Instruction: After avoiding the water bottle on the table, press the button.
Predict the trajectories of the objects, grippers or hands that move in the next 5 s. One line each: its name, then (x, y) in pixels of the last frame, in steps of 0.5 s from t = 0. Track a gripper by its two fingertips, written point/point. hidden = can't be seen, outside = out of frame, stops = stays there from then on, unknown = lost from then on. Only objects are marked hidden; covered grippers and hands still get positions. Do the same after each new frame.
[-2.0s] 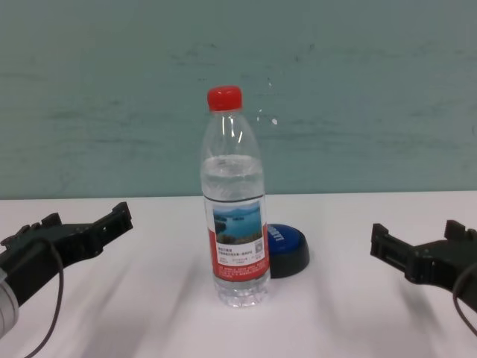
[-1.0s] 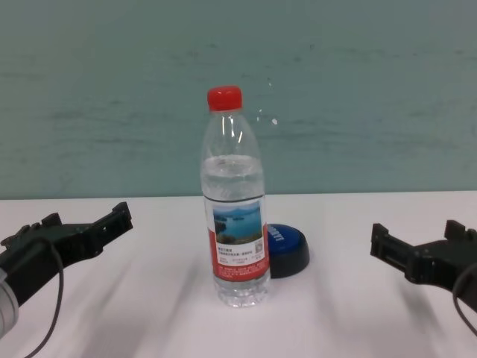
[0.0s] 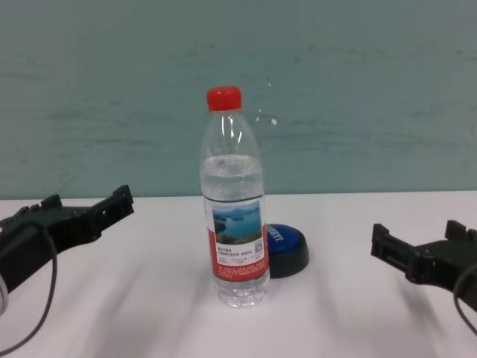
robot's left gripper: (53, 188)/(122, 196) (96, 196)/(168, 209) (115, 224)/(188, 246) (111, 234)/(180, 266) (110, 208)/(172, 242) (126, 180)/(182, 215) (132, 177)/(187, 212) (130, 174)/(185, 209) (111, 162)/(171, 199) (43, 158)/(113, 198) outside/(28, 205)

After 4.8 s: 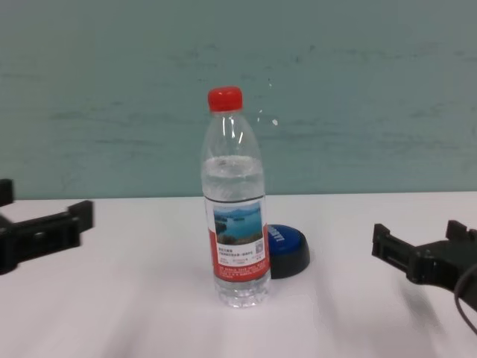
robot's left gripper: outside/(61, 204) outside outside/(29, 179) (25, 129)/(75, 164) (72, 121)/(117, 153) (115, 126)/(158, 155) (143, 135)/(185, 163) (140, 143)/(182, 171) (121, 144)/(166, 173) (84, 146)/(138, 176) (67, 158)/(130, 188)

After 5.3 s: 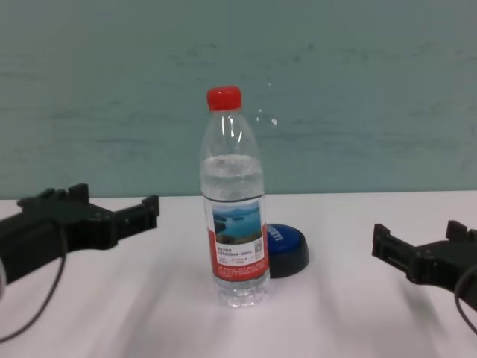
robot's left gripper: (80, 169)/(144, 198) (108, 180)/(175, 206) (105, 185)/(180, 209) (78, 192)/(158, 217) (62, 192)/(145, 218) stops
robot's right gripper: (377, 221)/(446, 220) (377, 221)/(446, 220) (377, 221)/(446, 220) (377, 221)/(446, 220) (377, 221)/(446, 220) (377, 221)/(446, 220) (376, 221)/(446, 220) (352, 255)/(420, 248) (335, 254)/(403, 240) (340, 193)/(407, 179) (343, 174)/(407, 158)

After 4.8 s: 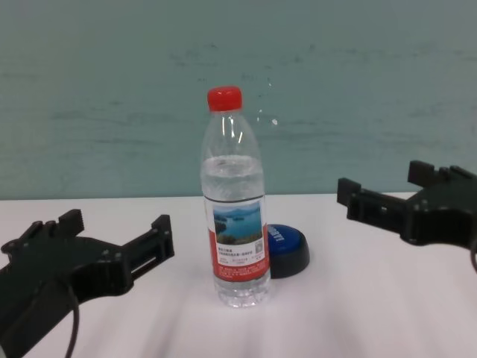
robot's right gripper: (338, 177)/(404, 161) (357, 184)/(416, 165) (377, 220)/(435, 201) (382, 229)/(442, 213) (393, 230)/(452, 213) (401, 232)/(459, 214) (398, 226)/(456, 208) (397, 214)/(452, 195) (396, 203)/(449, 185) (374, 202)/(425, 184) (354, 209)/(402, 191)

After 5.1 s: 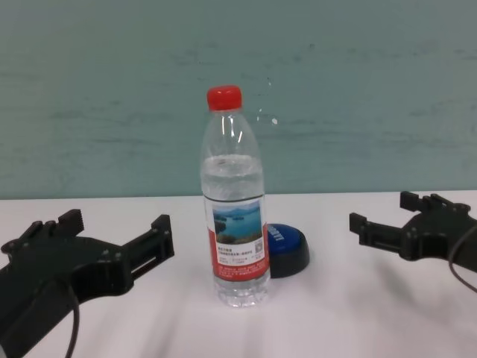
robot's right gripper: (351, 210)/(400, 191) (346, 210)/(393, 191) (339, 196)/(386, 177) (319, 172)/(365, 153) (301, 169)/(346, 153) (280, 174)/(324, 158) (265, 187)/(308, 171) (265, 199)/(307, 183) (266, 206)/(307, 190) stops

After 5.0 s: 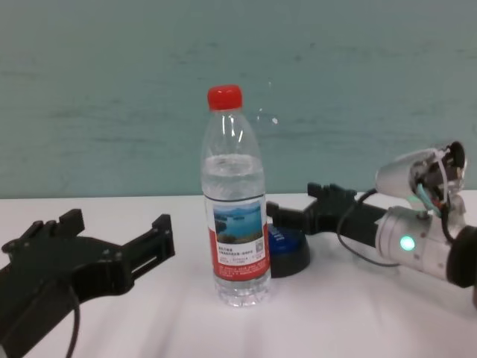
robot's right gripper: (264, 205)/(304, 189) (264, 205)/(304, 189) (264, 205)/(304, 189) (264, 205)/(304, 189) (264, 205)/(305, 189) (264, 205)/(304, 189) (265, 196)/(305, 180) (268, 182)/(309, 166) (268, 187)/(309, 170) (265, 201)/(305, 183) (262, 216)/(301, 198)

